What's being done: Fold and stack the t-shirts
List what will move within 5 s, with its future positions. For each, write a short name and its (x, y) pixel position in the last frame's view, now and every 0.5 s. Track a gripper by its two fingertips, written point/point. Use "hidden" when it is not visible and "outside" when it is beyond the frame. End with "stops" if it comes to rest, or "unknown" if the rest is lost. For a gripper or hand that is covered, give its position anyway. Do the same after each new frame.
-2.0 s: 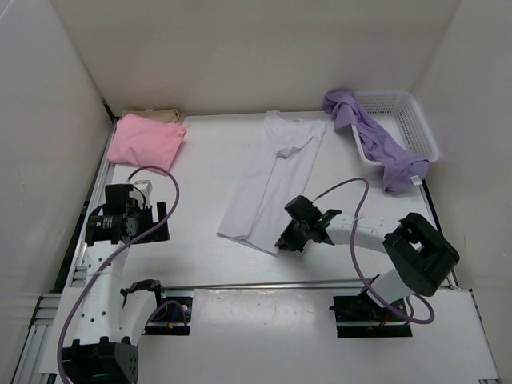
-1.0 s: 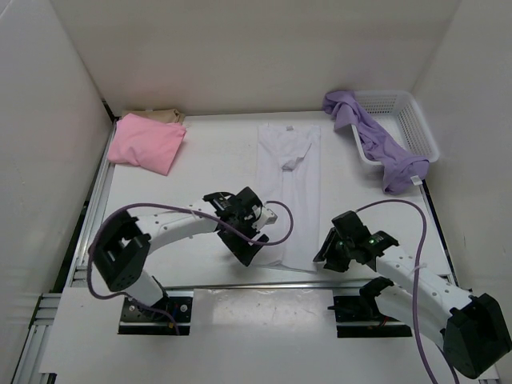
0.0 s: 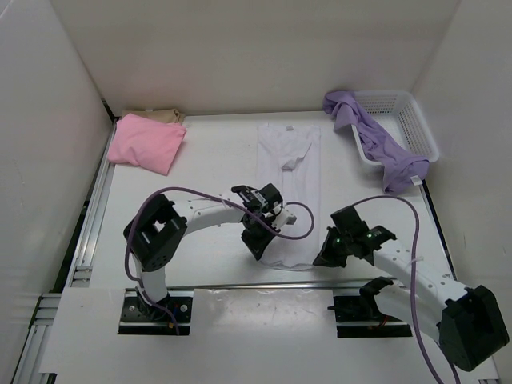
white t-shirt: (288, 196) (288, 176) (287, 171) (287, 168) (287, 168) (287, 168) (281, 172) (274, 199) (271, 212) (271, 209) (272, 201)
robot's left gripper: (259, 258)/(259, 258) (265, 199)/(265, 199) (259, 180)/(260, 180) (237, 159)/(254, 166) (245, 188)/(261, 195) (247, 203)/(258, 207) (249, 210)/(249, 210) (224, 235)/(224, 235) (225, 202)/(225, 202) (237, 179)/(237, 179) (244, 168)/(245, 168)
robot's right gripper: (314, 262)/(314, 262) (320, 198)/(320, 198) (316, 179)/(316, 179) (313, 157)/(323, 162) (314, 205)/(325, 211) (312, 212)/(317, 215) (313, 213)/(313, 213) (307, 236)/(307, 236) (312, 220)/(312, 220) (317, 199)/(317, 199) (315, 180)/(315, 180)

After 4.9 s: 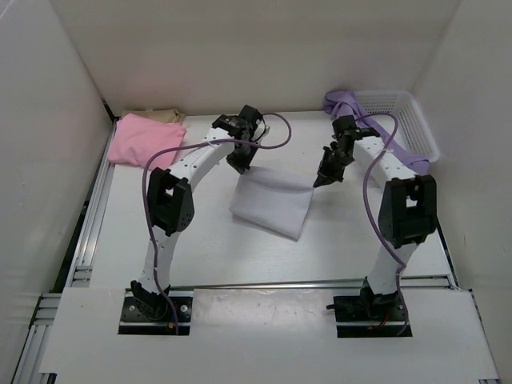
white t-shirt: (271, 202) (274, 198) (274, 198) (274, 198) (273, 198) (272, 198) (271, 197) (275, 197) (260, 191) (223, 169) (184, 148)
robot's left gripper: (241, 172)/(241, 172) (231, 147)/(248, 154) (248, 170)/(256, 174) (241, 178)/(251, 183) (245, 192)/(255, 198) (240, 214)/(250, 219) (227, 182)/(243, 187) (237, 200)/(252, 201) (245, 200)/(245, 200) (188, 162)/(188, 162) (159, 126)/(159, 126)
robot's right gripper: (316, 186)/(316, 186) (315, 170)/(322, 173) (309, 187)/(309, 187) (306, 178)/(306, 178) (295, 212)/(295, 212) (299, 224)/(299, 224) (305, 212)/(305, 212) (307, 215)/(307, 215) (316, 210)/(316, 210) (328, 207)/(328, 207) (331, 209)/(331, 209)

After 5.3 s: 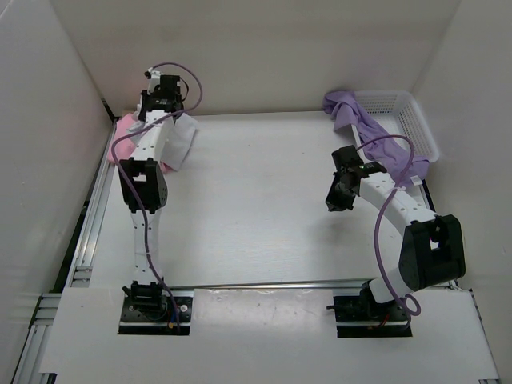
white t-shirt: (162, 140) (154, 140) (150, 140) stops
purple t-shirt: (378, 142) (378, 142) (378, 142) (378, 142) (378, 142) (378, 142) (376, 142) (374, 141) (365, 119) (330, 149) (287, 209)
robot's left gripper: (141, 118)/(141, 118) (124, 128)/(124, 128) (120, 138)/(121, 138) (107, 138)/(125, 135) (150, 122)/(177, 122) (159, 197)/(185, 203) (159, 203)/(185, 208) (160, 204)/(186, 210) (160, 204)/(186, 210) (153, 196)/(179, 199) (140, 173)/(167, 176)
robot's right gripper: (331, 209)/(331, 209) (332, 211)/(332, 211) (333, 212)/(333, 212) (327, 189)/(341, 194) (372, 144)/(389, 153) (395, 141)/(412, 151) (392, 154)/(401, 159) (390, 152)/(390, 152) (393, 108)/(393, 108) (354, 41)/(354, 41) (291, 131)/(303, 136)

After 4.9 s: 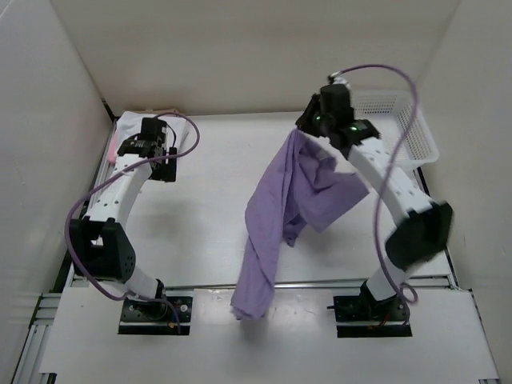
purple t-shirt: (288, 206) (285, 223) (284, 220) (274, 200) (267, 201) (271, 201) (270, 198) (250, 195) (261, 195) (269, 195) (268, 194)
robot's left gripper: (138, 178)/(165, 180) (223, 216)/(241, 234) (255, 265)/(259, 273) (194, 204)/(209, 208) (185, 221)/(204, 227) (181, 248)/(189, 255) (184, 184)/(184, 184) (149, 127)/(149, 127) (166, 135)/(191, 139) (194, 213)/(211, 224) (209, 211)/(214, 215)
robot's right gripper: (298, 121)/(301, 122) (313, 165)/(329, 171) (332, 206)/(347, 213) (334, 218)/(334, 218) (326, 220)/(338, 225) (328, 227)/(341, 232) (342, 231)/(342, 231) (371, 184)/(371, 184) (366, 171)/(366, 171) (361, 183)/(361, 183) (363, 188)/(363, 188)

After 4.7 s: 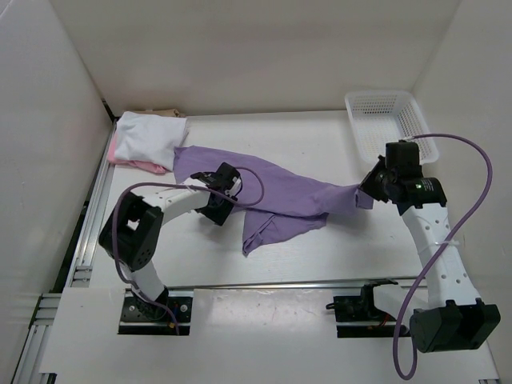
purple t-shirt: (268, 194) (269, 194) (330, 163) (289, 173) (262, 197) (261, 198) (261, 198) (259, 194) (258, 190) stops
robot's left gripper: (200, 212)/(216, 222) (209, 211)/(209, 211) (142, 109)/(142, 109) (146, 84)/(146, 84) (167, 126)/(188, 128) (121, 153)/(148, 151) (131, 228)/(157, 225) (153, 224)/(153, 224) (159, 220)/(159, 220) stops
robot's right gripper: (362, 186)/(362, 186) (367, 186)/(367, 186) (463, 118)/(463, 118) (451, 51)/(451, 51) (333, 104)/(346, 109) (318, 130)/(342, 136) (321, 251)/(342, 259) (332, 258)/(332, 258) (320, 217)/(331, 225) (326, 241)/(337, 250) (313, 240)/(320, 253)

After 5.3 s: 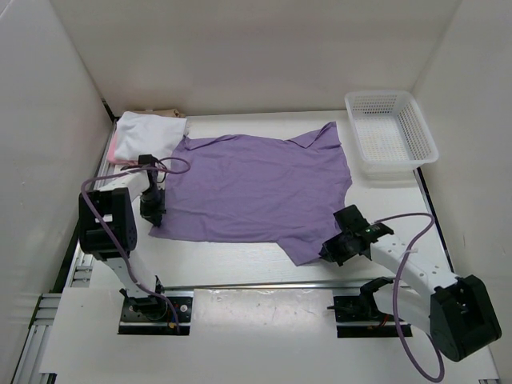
purple t-shirt: (257, 191) (258, 197) (258, 200) (258, 202) (254, 204) (250, 203) (251, 208) (251, 209) (250, 210) (250, 203) (250, 194)
robot's left gripper: (158, 224)/(158, 224) (155, 228)/(155, 228) (155, 231)/(155, 231) (155, 240)/(155, 240) (152, 238)/(152, 238) (142, 242)/(142, 242) (137, 261)/(152, 262) (140, 234)/(156, 234) (141, 262)/(158, 262) (150, 252)/(150, 252) (154, 215)/(154, 215)
robot's right gripper: (321, 255)/(321, 255) (319, 254)/(322, 256) (323, 253)/(338, 262) (343, 272)/(359, 282) (347, 268)/(347, 268) (347, 235)/(347, 235) (353, 255)/(353, 255) (353, 261)/(353, 261) (353, 262)/(353, 262) (354, 240)/(354, 240) (354, 194)/(354, 194)

